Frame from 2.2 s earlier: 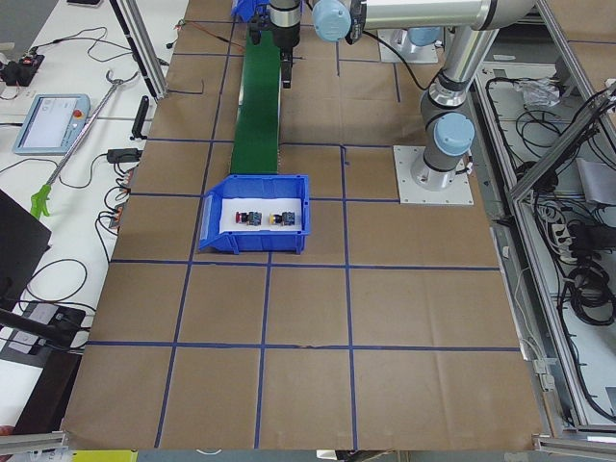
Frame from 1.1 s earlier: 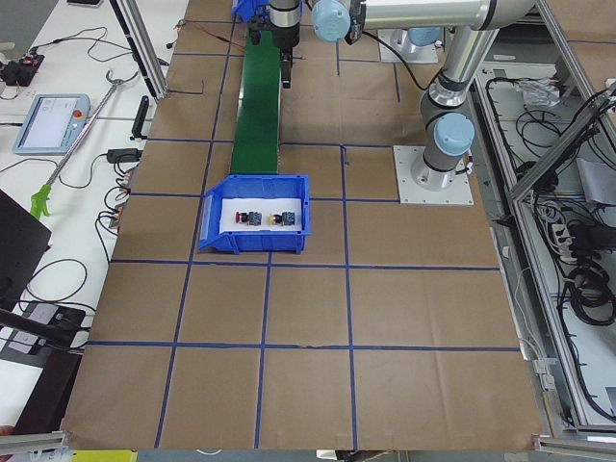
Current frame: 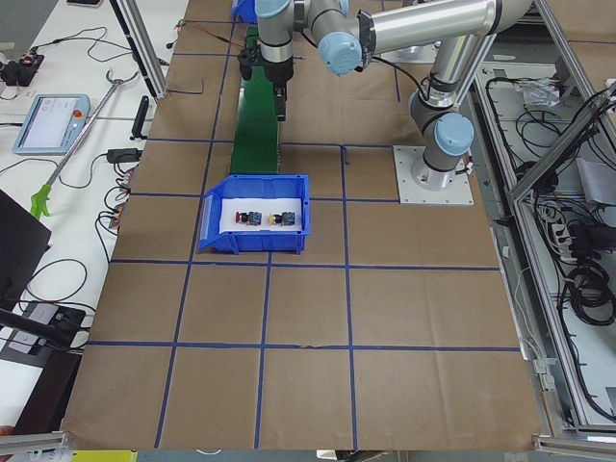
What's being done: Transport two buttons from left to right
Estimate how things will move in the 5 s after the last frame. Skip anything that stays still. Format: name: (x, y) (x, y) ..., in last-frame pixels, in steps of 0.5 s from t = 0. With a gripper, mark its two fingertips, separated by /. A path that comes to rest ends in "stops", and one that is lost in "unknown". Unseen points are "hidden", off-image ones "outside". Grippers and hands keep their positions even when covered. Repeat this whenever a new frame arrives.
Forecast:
yellow push button: (282, 218) (282, 218) (282, 218) (282, 218) (282, 218) (282, 218) (282, 218) (279, 214) (277, 210) (273, 203) (267, 175)
robot's left gripper: (282, 129)/(282, 106) (284, 172)/(287, 146) (283, 200)/(286, 173) (277, 211)/(280, 185) (280, 219)/(282, 194) (283, 226)/(285, 202) (281, 229)/(283, 206) (282, 226)/(283, 210) (280, 222)/(281, 212) (274, 211)/(275, 200) (259, 183)/(261, 171)

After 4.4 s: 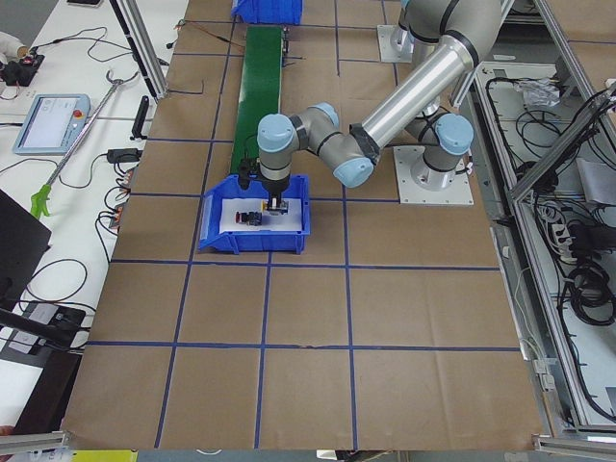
yellow push button: (274, 206) (267, 178) (260, 151) (253, 123) (252, 130) (253, 133) (254, 134) (255, 133) (256, 127) (256, 123) (256, 119)
robot's left gripper: (276, 214)/(276, 202) (261, 186)/(263, 175) (247, 153)/(249, 142) (254, 127)/(255, 118) (254, 136)/(255, 127) (255, 143)/(257, 135) (252, 144)/(254, 125) (250, 125)/(252, 105) (248, 119)/(251, 98) (245, 152)/(248, 129) (249, 193)/(254, 168)

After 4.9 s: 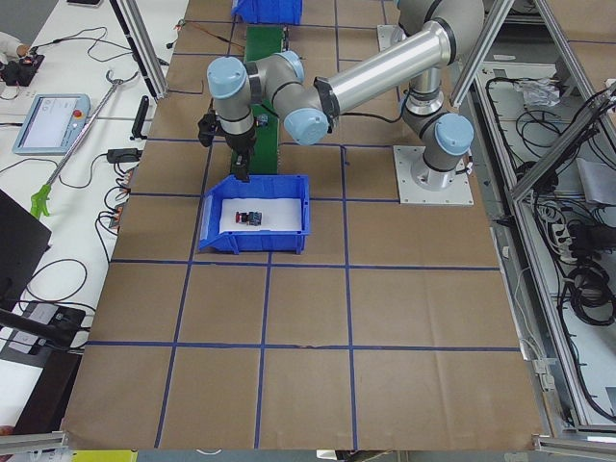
yellow push button: (256, 120) (256, 115) (257, 110) (257, 106) (257, 102) (257, 98) (258, 93) hidden hidden hidden hidden
red push button: (248, 218) (248, 218) (248, 218) (248, 218) (248, 218) (246, 215) (244, 213) (243, 199) (243, 178) (245, 161) (249, 146)
robot's left gripper: (247, 183)/(252, 158) (247, 207)/(252, 181) (245, 218)/(250, 193) (250, 224)/(254, 200) (248, 231)/(252, 207) (245, 227)/(248, 209) (241, 219)/(243, 210) (239, 204)/(242, 195) (241, 188)/(243, 179) (238, 156)/(239, 148) (244, 127)/(244, 119)
robot's right gripper: outside outside outside outside outside outside outside (272, 5)/outside (259, 15)/(262, 2) (253, 25)/(256, 14) (253, 29)/(255, 18)

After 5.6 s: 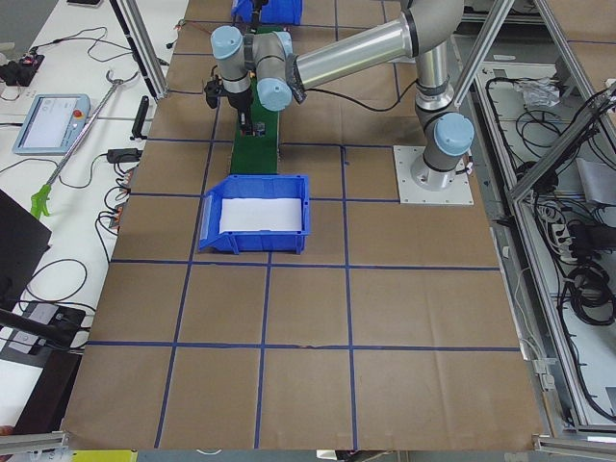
red push button: (253, 129) (255, 142) (255, 143) (255, 142) (255, 139) (256, 134) (256, 130) (256, 126) (257, 121) (257, 117) (257, 113)
robot's left gripper: (250, 133)/(250, 126) (252, 144)/(252, 136) (252, 150)/(252, 142) (246, 147)/(247, 130) (245, 127)/(245, 106) (262, 101)/(262, 81) (276, 91)/(276, 71) (279, 88)/(278, 69) stops
robot's right gripper: (253, 36)/(255, 26) (253, 38)/(256, 27) (258, 43)/(261, 32) (259, 45)/(261, 34) (261, 49)/(263, 39) (262, 50)/(264, 40) (265, 54)/(267, 43) (267, 56)/(269, 48) (263, 42)/(264, 37) outside outside

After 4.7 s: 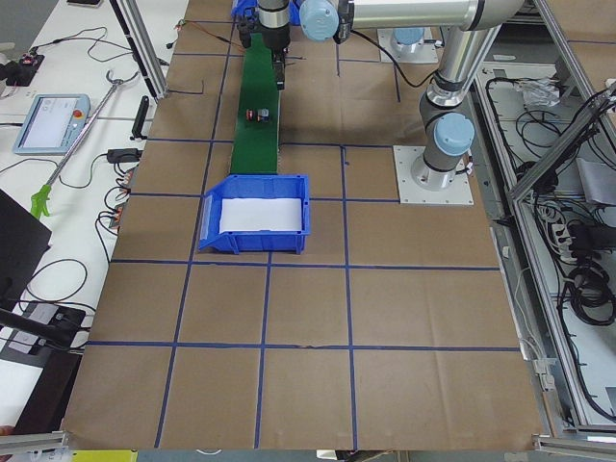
red push button: (257, 115) (258, 111) (258, 107) (259, 103) (259, 99) (259, 95) (259, 92) (259, 89) (260, 86) (260, 82) (260, 78)
robot's right gripper: outside outside outside outside (286, 3)/outside (288, 5)/(287, 0) outside outside outside outside outside

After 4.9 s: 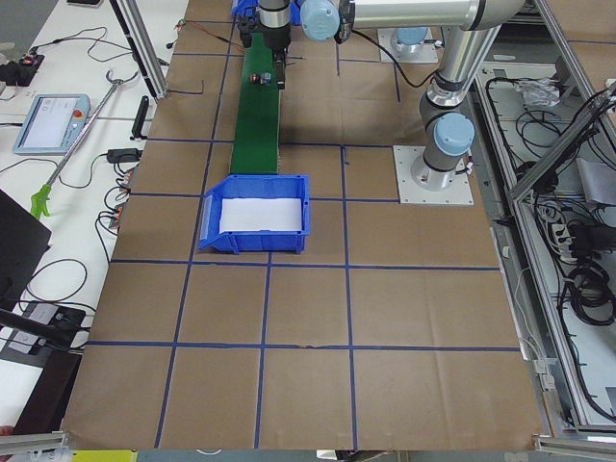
red push button: (260, 79) (260, 75) (261, 71) (261, 68) (262, 64) (262, 61) (262, 58) (262, 55) (263, 53) hidden hidden
robot's right gripper: outside outside outside (262, 0)/outside (261, 17)/(263, 5) (252, 35)/(254, 25) (252, 47)/(255, 38) (260, 56)/(263, 46) (262, 56)/(264, 49) (253, 39)/(254, 33) (240, 4)/outside

